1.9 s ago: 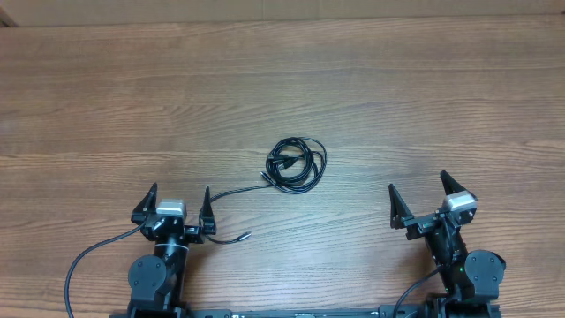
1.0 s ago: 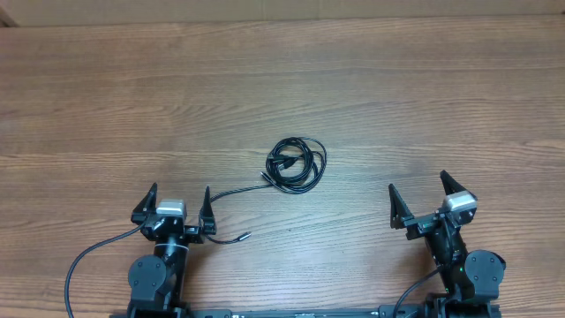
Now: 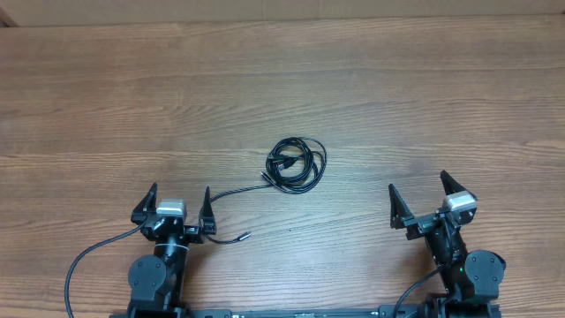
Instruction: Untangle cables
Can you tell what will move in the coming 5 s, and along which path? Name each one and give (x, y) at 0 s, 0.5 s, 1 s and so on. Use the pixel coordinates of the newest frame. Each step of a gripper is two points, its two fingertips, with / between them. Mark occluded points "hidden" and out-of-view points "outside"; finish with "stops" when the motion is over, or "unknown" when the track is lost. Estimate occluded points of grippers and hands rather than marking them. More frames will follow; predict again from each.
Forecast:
robot's left gripper: (158, 185)/(206, 188) (158, 185)/(206, 188) (158, 185)/(206, 188) (158, 185)/(206, 188) (162, 182)/(210, 187) (202, 180)/(246, 211) (197, 178)/(242, 209) (220, 156)/(257, 156) (216, 182)/(253, 167) stops
robot's right gripper: (394, 184)/(440, 171) (394, 184)/(440, 171) (394, 184)/(440, 171) (394, 184)/(440, 171) (394, 184)/(440, 171) (365, 215)/(393, 183) (380, 218)/(411, 182) (383, 156)/(407, 150) (306, 164)/(336, 171) (300, 144)/(329, 147) (286, 137)/(310, 137)

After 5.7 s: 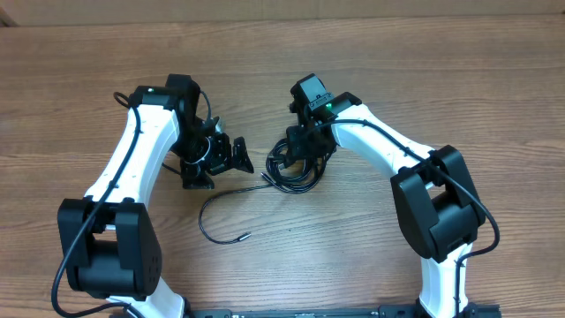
thick black cable with silver plugs: (294, 163) (304, 148) (308, 106) (311, 85) (320, 86) (331, 72) (362, 78) (357, 88) (362, 88) (352, 87) (350, 88)
black cable with black plugs: (269, 183) (280, 179) (275, 149) (274, 138) (285, 150) (283, 152) (290, 159) (293, 165) stops
thin black USB cable: (300, 165) (308, 158) (303, 136) (304, 140) (318, 167) (317, 174) (319, 177) (320, 180) stops
robot's left gripper: (215, 186)/(252, 171) (215, 184)/(252, 170) (215, 184)/(252, 170) (222, 186)/(260, 174) (222, 186)/(260, 173) (222, 186)/(260, 173) (230, 186)/(263, 175) (292, 172)/(300, 188) (313, 109)/(314, 154) (344, 90)/(351, 136) (360, 105)/(361, 119)
robot's right gripper: (294, 151)/(300, 151) (297, 136)/(297, 136) (301, 66)/(301, 66) (316, 53)/(316, 53) (312, 28)/(312, 28) outside outside outside outside outside outside

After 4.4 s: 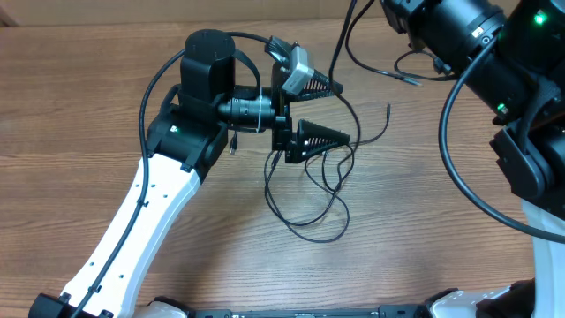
thick black cable with silver plugs: (353, 87) (350, 88) (351, 87) (353, 87) (358, 87) (355, 105) (327, 147) (319, 148) (320, 144) stops
robot's left gripper: (341, 92)/(347, 138) (355, 96)/(359, 121) (360, 111)/(361, 119) (360, 116)/(361, 123) (360, 121)/(360, 121) (355, 116)/(355, 116) (318, 126)/(318, 126) (302, 95)/(303, 95) (301, 95)/(302, 95) (301, 96)/(301, 96) (296, 101)/(303, 92)
robot's right gripper: outside outside outside outside outside outside (442, 42)/(479, 77) (346, 106)/(387, 109) (301, 131)/(319, 125) (307, 125)/(311, 124) (306, 121)/(306, 121)

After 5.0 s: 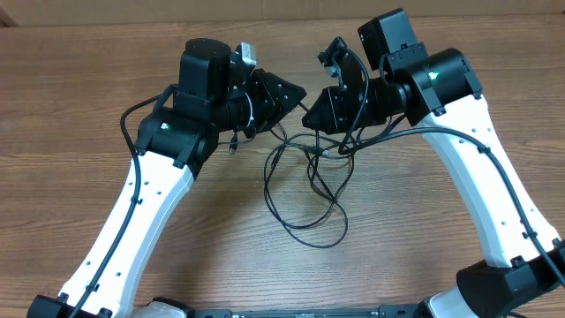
thick black cable with silver plugs: (320, 141) (318, 136) (318, 136) (318, 137) (319, 137) (319, 137) (314, 134) (325, 109) (314, 99) (307, 79) (273, 63)
black cable with black plugs: (293, 169) (293, 169) (293, 169) (293, 169) (293, 169) (293, 169) (293, 169) (293, 169) (285, 158) (290, 165) (293, 170)
robot's left gripper: (296, 101)/(303, 92) (296, 103)/(306, 93) (299, 101)/(304, 95) (298, 102)/(305, 95) (299, 101)/(304, 95) (302, 98)/(303, 97) (301, 97)/(301, 97) (320, 69)/(320, 69) outside outside outside
robot's right gripper: (306, 121)/(306, 121) (299, 113)/(299, 113) (305, 113)/(305, 113) (303, 114)/(304, 114) (303, 115)/(303, 115) (304, 116)/(304, 116) (295, 113)/(326, 113) (369, 75)/(407, 90) (400, 73)/(444, 88) stops

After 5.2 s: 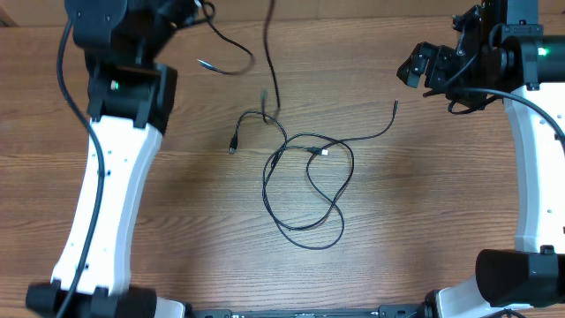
thick black cable with silver plugs: (252, 57) (196, 57) (141, 56) (109, 55) (95, 55) stops
robot's left gripper: outside outside outside (52, 45)/(58, 24) (78, 98)/(85, 63) (94, 131)/(108, 92) (140, 141)/(174, 113) (160, 163)/(202, 144) (174, 232)/(218, 219) (203, 257)/(238, 242) (196, 276)/(234, 257)

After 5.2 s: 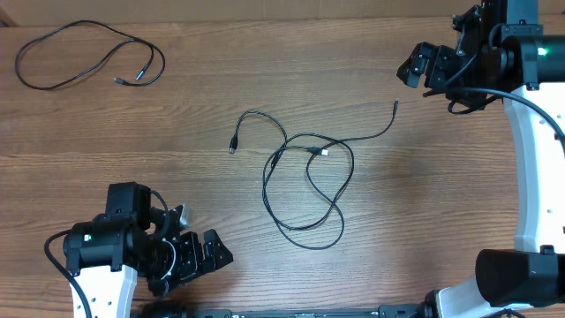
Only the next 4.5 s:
robot's left gripper: (191, 277)/(230, 258) (154, 252)/(201, 232) (128, 241)/(178, 218) (117, 222)/(168, 198) (131, 223)/(180, 202) (146, 216)/(193, 198) stops
robot's right gripper: (401, 73)/(445, 88) (401, 73)/(445, 88) (401, 73)/(445, 88) (401, 73)/(445, 88) (400, 72)/(445, 88) (347, 102)/(385, 116) (290, 150)/(334, 150) (291, 170)/(321, 172) (303, 182)/(323, 182) (304, 179)/(304, 179)

